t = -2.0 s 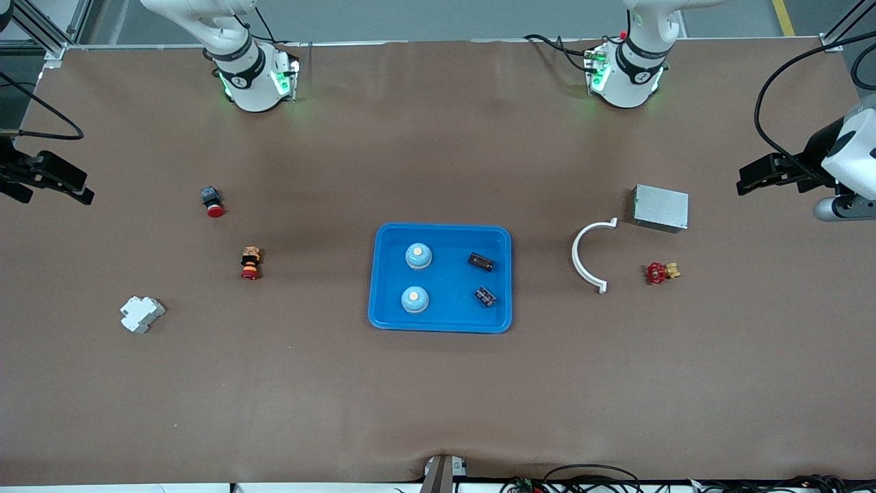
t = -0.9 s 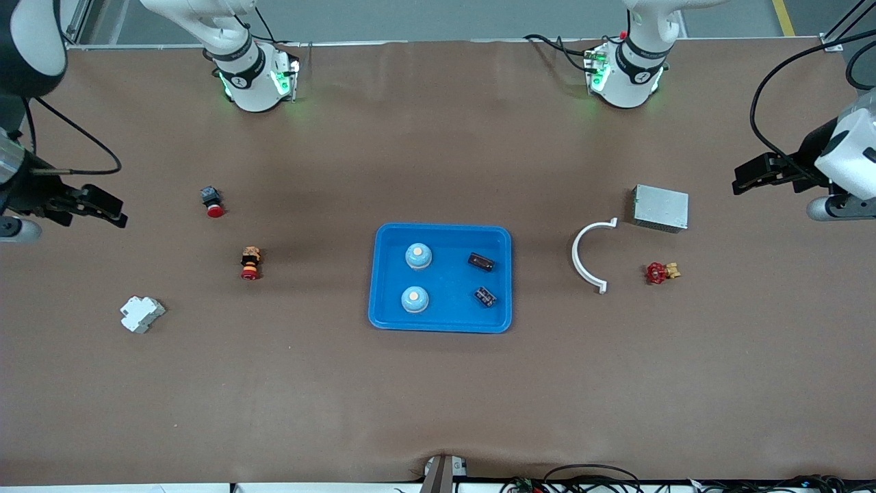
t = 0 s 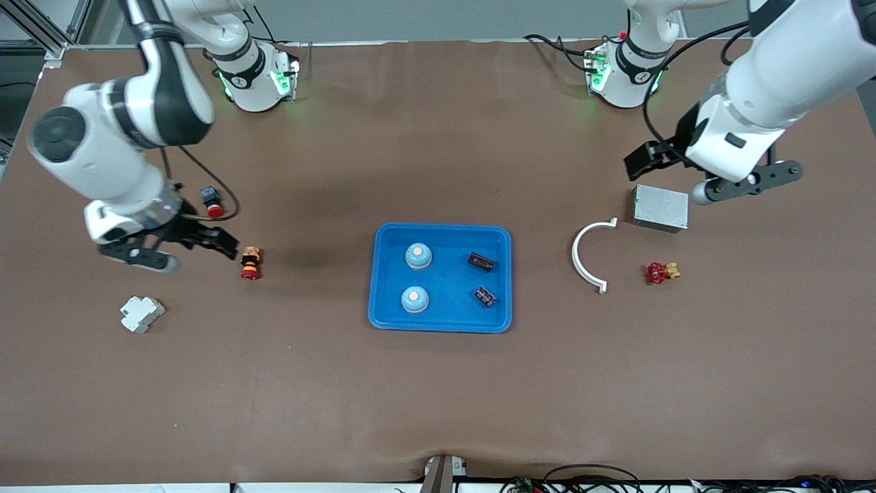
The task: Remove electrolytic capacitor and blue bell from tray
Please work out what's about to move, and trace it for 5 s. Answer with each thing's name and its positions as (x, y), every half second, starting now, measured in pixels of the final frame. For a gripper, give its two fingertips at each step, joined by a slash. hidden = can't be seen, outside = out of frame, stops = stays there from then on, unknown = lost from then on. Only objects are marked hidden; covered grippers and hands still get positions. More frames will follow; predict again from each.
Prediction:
light blue bell: (418, 256) (418, 256) (418, 256) (418, 256) (418, 256) (418, 256) (418, 257) (412, 264) (385, 279) (292, 302) (242, 310)
robot's left gripper: (633, 177)/(683, 164) (551, 213)/(592, 191) (504, 265)/(534, 237) (490, 292)/(511, 260) (479, 296)/(495, 263) (467, 282)/(484, 251) (476, 279)/(493, 249) (474, 276)/(492, 246) (477, 270)/(486, 255) (477, 272)/(483, 261) (487, 279)/(493, 267)
robot's right gripper: (191, 246)/(230, 255) (281, 249)/(315, 263) (345, 240)/(377, 255) (389, 242)/(420, 258) (399, 249)/(430, 264) (399, 249)/(429, 264) (409, 251)/(428, 261) (412, 256)/(432, 267) (371, 274)/(394, 284) (276, 301)/(302, 306) (225, 310)/(250, 312)

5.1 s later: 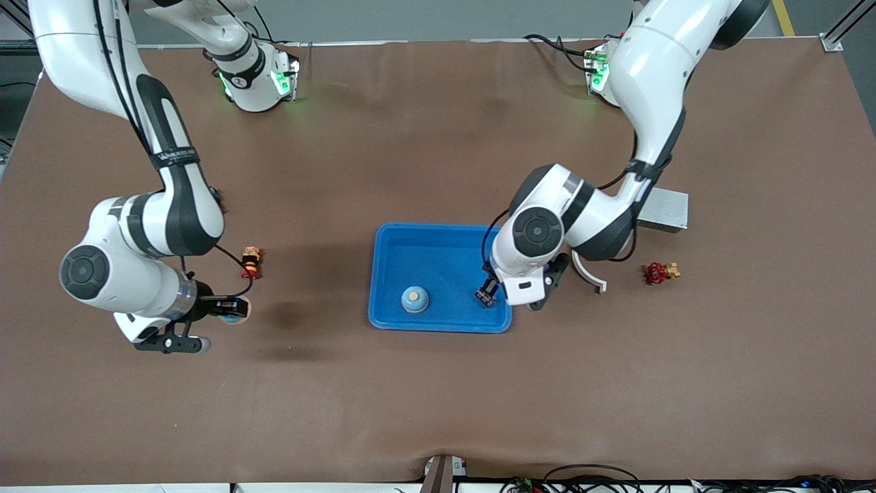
light blue bell: (234, 311) (211, 308) (194, 301) (199, 297) (200, 294) stops
longer dark electrolytic capacitor: hidden (546, 257) (629, 247) (701, 254) (713, 279) (709, 285) stops
robot's left gripper: (492, 278)/(499, 267) (549, 266)/(560, 255) (625, 256)/(638, 248) (703, 259)/(717, 254) (708, 287)/(721, 283) (703, 291)/(715, 287) (700, 289)/(712, 285) (703, 289)/(715, 286) (698, 294)/(727, 286) (712, 287)/(751, 275) (703, 282)/(743, 266)
robot's right gripper: (219, 311)/(245, 312) (194, 310)/(220, 309) (181, 305)/(204, 303) (184, 300)/(207, 298) (186, 297)/(208, 295) (190, 295)/(212, 294) (185, 295)/(214, 294) (180, 300)/(214, 297) (209, 292)/(245, 292) (287, 271)/(322, 280) (333, 265)/(368, 279)

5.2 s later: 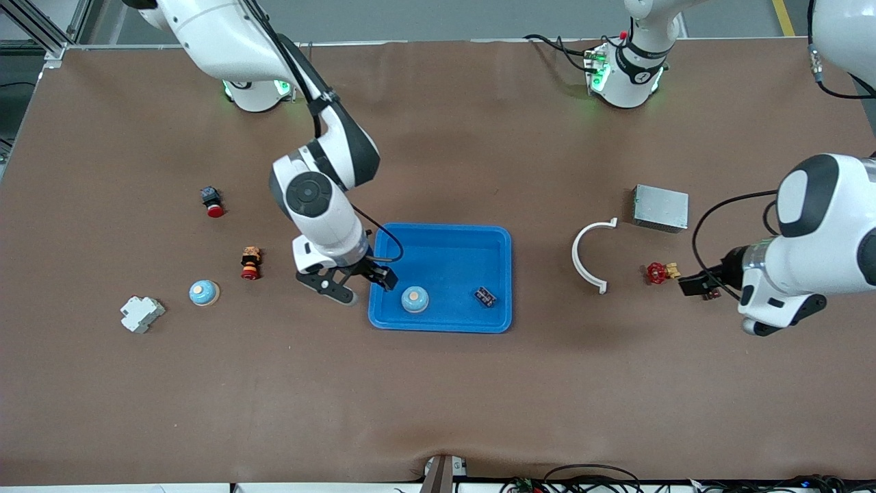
light blue bell: (415, 299) (415, 299) (415, 299) (415, 299) (413, 299) (410, 298) (397, 301) (335, 327) (276, 347) (228, 351) (192, 352)
robot's left gripper: (682, 283)/(721, 264) (612, 283)/(646, 256) (524, 303)/(550, 271) (505, 323)/(521, 288) (484, 317)/(500, 283) (483, 318)/(499, 287) (476, 314)/(492, 283) (475, 312)/(491, 282) (479, 305)/(486, 292) (480, 307)/(486, 296) (492, 318)/(497, 306)
robot's right gripper: (354, 272)/(388, 287) (379, 285)/(411, 302) (394, 286)/(425, 303) (395, 287)/(425, 304) (397, 288)/(424, 304) (401, 290)/(420, 302) (397, 289)/(419, 302) (336, 322)/(360, 331) (259, 345)/(285, 349) (203, 354)/(229, 352) (176, 352)/(201, 349)

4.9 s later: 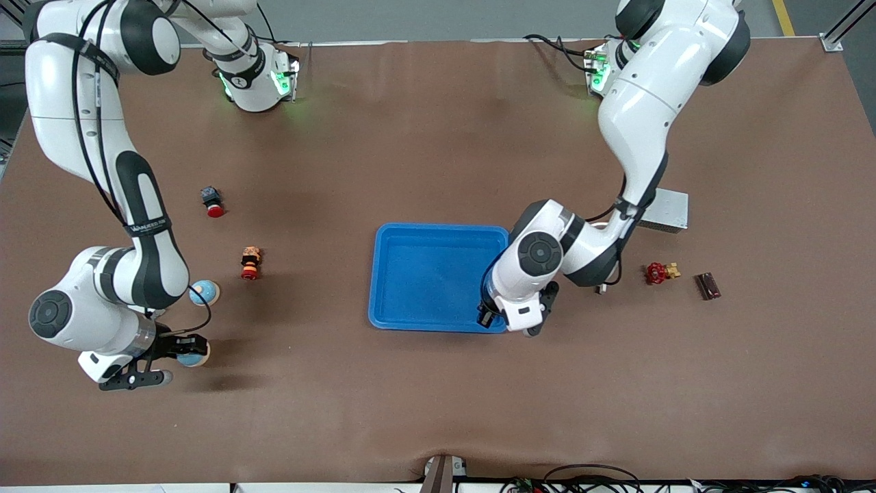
shorter dark electrolytic capacitor: hidden (533, 306) (597, 283) (650, 266) (645, 272) (630, 276) stops
robot's left gripper: (483, 314)/(488, 303) (531, 310)/(538, 298) (596, 282)/(607, 273) (647, 266)/(660, 260) (645, 275)/(658, 271) (627, 278)/(639, 274) (618, 278)/(630, 274) (618, 278)/(630, 274) (618, 279)/(630, 275) (614, 281)/(634, 273) (615, 287)/(648, 274)
robot's right gripper: (179, 354)/(204, 351) (176, 347)/(199, 344) (176, 346)/(199, 342) (174, 348)/(198, 344) (171, 350)/(199, 346) (167, 350)/(202, 344) (164, 347)/(200, 341) (151, 341)/(191, 335) (103, 311)/(151, 307) (58, 258)/(112, 255) (49, 222)/(103, 222)

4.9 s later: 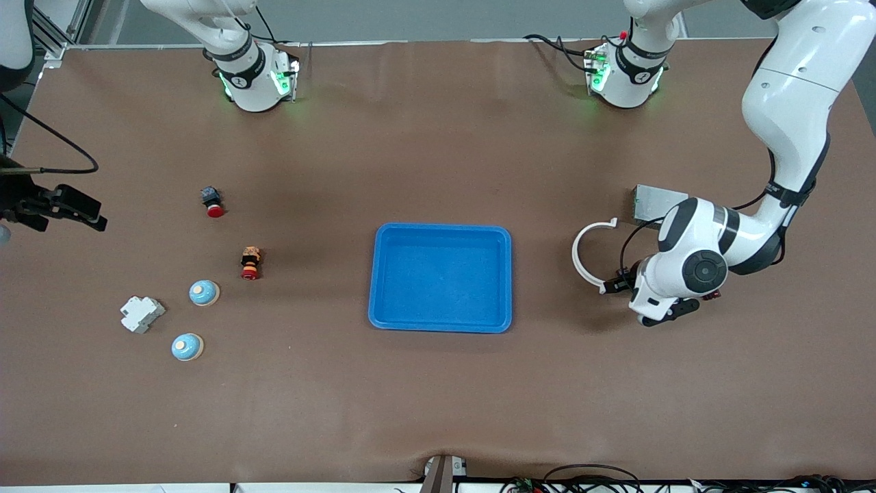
robot's left gripper: (613, 284)/(643, 273) (635, 283)/(670, 270) (696, 272)/(737, 266) (765, 245)/(809, 247) (794, 214)/(842, 216) (817, 191)/(869, 192) (825, 197)/outside (792, 214)/(845, 217) (768, 214)/(823, 219) (740, 221)/(794, 221) (752, 218)/(808, 217)
robot's right gripper: (49, 227)/(103, 226) (48, 218)/(103, 218) (49, 218)/(104, 218) (52, 218)/(107, 218) (55, 211)/(109, 212) (56, 191)/(110, 193) (51, 182)/(107, 183) stops

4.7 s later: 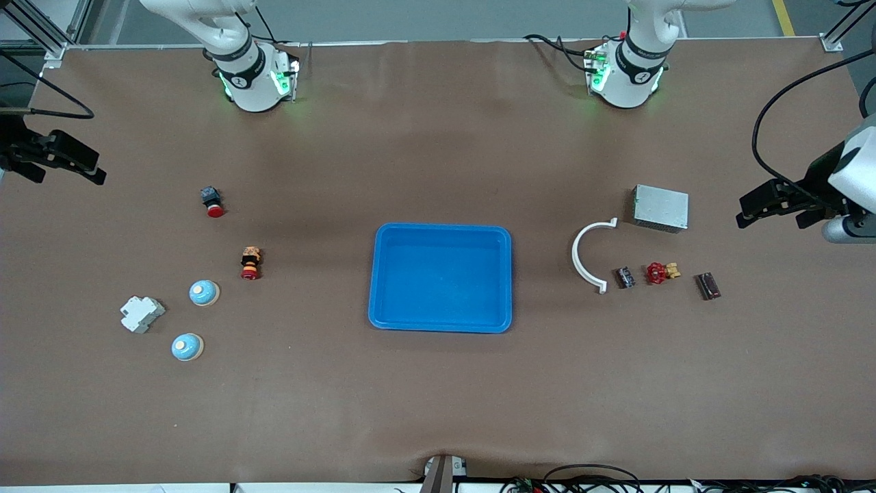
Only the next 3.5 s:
robot's left gripper: (740, 224)/(795, 224) (753, 217)/(809, 216) (754, 208)/(810, 207) (757, 212)/(814, 210) (758, 212)/(815, 211) stops

